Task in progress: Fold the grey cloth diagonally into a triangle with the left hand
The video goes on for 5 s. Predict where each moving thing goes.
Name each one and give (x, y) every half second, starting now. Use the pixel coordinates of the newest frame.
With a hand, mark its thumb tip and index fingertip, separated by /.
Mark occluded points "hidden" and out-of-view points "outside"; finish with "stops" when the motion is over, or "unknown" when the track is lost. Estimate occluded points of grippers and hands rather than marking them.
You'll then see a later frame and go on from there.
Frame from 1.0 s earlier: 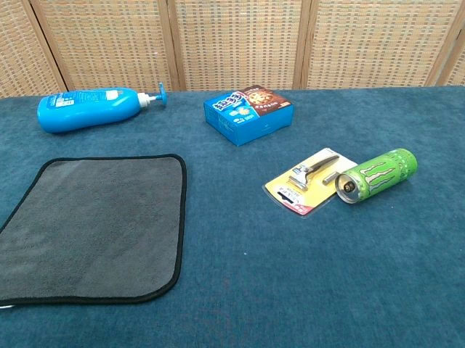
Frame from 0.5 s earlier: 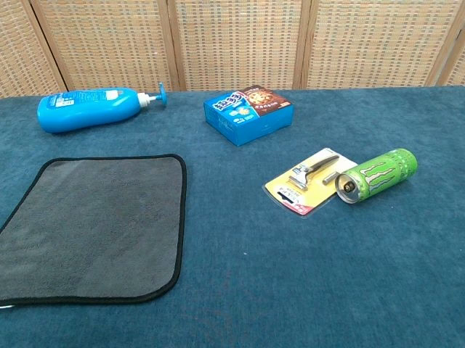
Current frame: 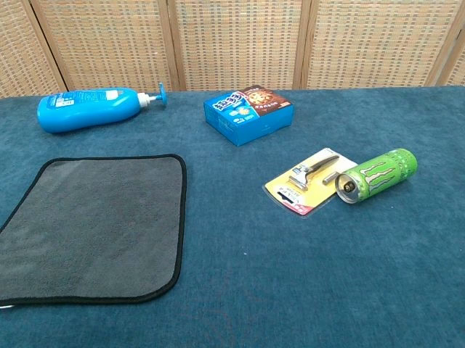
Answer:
grey and green cloth: (89, 231) (89, 231) (89, 231) (89, 231) (89, 231) (89, 231) (89, 231) (89, 231) (92, 228) (100, 222) (110, 215)
left robot hand: outside outside outside outside (0, 263)/(4, 242) (0, 267)/(14, 241) (0, 271)/(13, 248) (0, 273)/(0, 261) (0, 260)/(0, 248) (8, 232)/(11, 218) (48, 196)/(55, 180)

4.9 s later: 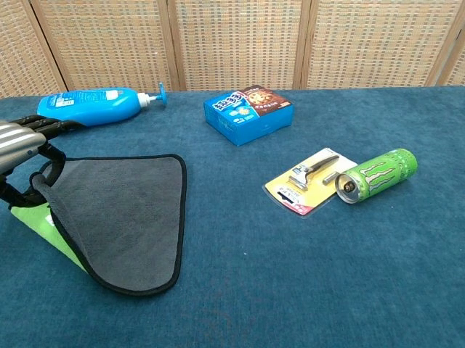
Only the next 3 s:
grey and green cloth: (108, 216) (117, 213) (124, 208) (128, 204) (130, 203) stops
left robot hand: (41, 199)/(48, 183) (76, 183)/(85, 168) (105, 165)/(113, 152) (122, 156)/(130, 145) (133, 157)/(141, 145) (134, 152)/(147, 116) (115, 147)/(122, 98)

